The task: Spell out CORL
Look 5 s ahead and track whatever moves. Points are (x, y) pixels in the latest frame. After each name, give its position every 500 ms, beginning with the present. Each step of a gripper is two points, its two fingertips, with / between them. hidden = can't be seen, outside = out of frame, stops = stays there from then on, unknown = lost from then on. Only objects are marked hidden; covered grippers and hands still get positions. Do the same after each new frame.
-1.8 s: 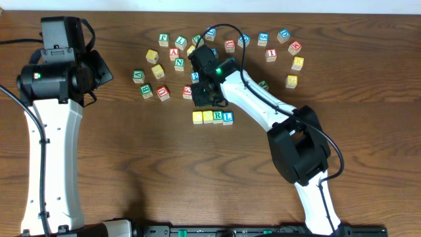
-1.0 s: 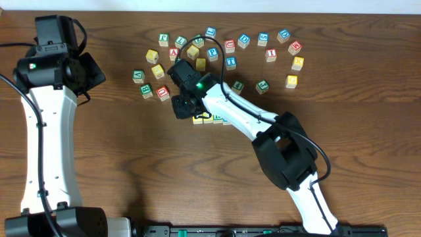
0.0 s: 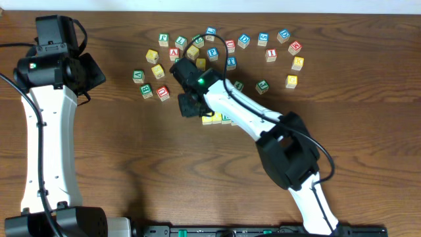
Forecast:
robot's right gripper: (189, 109)/(197, 108) (211, 88)/(220, 88) (214, 99)/(222, 98) (215, 104)/(222, 104) (217, 107)/(221, 107) (218, 109)/(221, 109) (215, 105)/(215, 105) (213, 110)/(213, 110) (208, 100)/(209, 100) (203, 104)/(203, 104) (204, 108)/(204, 108)

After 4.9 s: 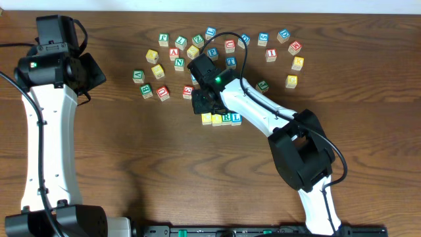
robot's right gripper: (203, 107)/(203, 107) (204, 108)/(204, 108) (205, 109)/(205, 109) (204, 109)/(207, 108) (247, 99)/(250, 100) (255, 120)/(256, 120) (242, 129)/(244, 129) (237, 130)/(240, 129) (235, 126)/(238, 125) (238, 125)/(241, 124) (251, 114)/(256, 115)

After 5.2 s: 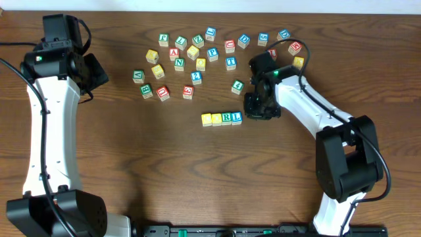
robot's left gripper: (77, 85)/(96, 77) (77, 85)/(96, 77) (78, 85)/(96, 77) (78, 85)/(96, 77) (77, 85)/(96, 77) (78, 85)/(96, 77) (78, 85)/(96, 77) (78, 85)/(96, 77) (70, 89)/(103, 75) stops
robot's right gripper: (250, 116)/(254, 116) (243, 116)/(248, 116) (243, 117)/(247, 117) (241, 118)/(245, 118) (254, 108)/(259, 108) (258, 99)/(265, 101) (259, 99)/(267, 100) (257, 98)/(268, 99) (254, 93)/(269, 95) (266, 65)/(296, 69) (267, 64)/(301, 68)

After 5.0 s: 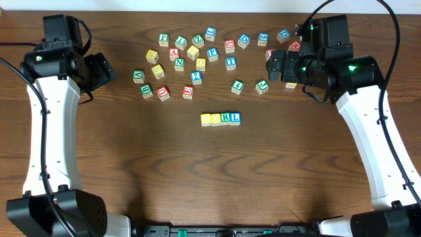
robot's left gripper: (70, 90)/(104, 75) (70, 90)/(104, 75) (70, 90)/(104, 76) (70, 90)/(104, 76) (70, 90)/(104, 76) (70, 90)/(104, 76) (70, 90)/(104, 76) (70, 90)/(104, 76) (52, 87)/(89, 69) (70, 115)/(105, 101) (83, 137)/(115, 124)
robot's right gripper: (267, 64)/(301, 68) (270, 65)/(304, 68) (296, 60)/(337, 55) (308, 126)/(347, 124) (301, 133)/(338, 131) stops

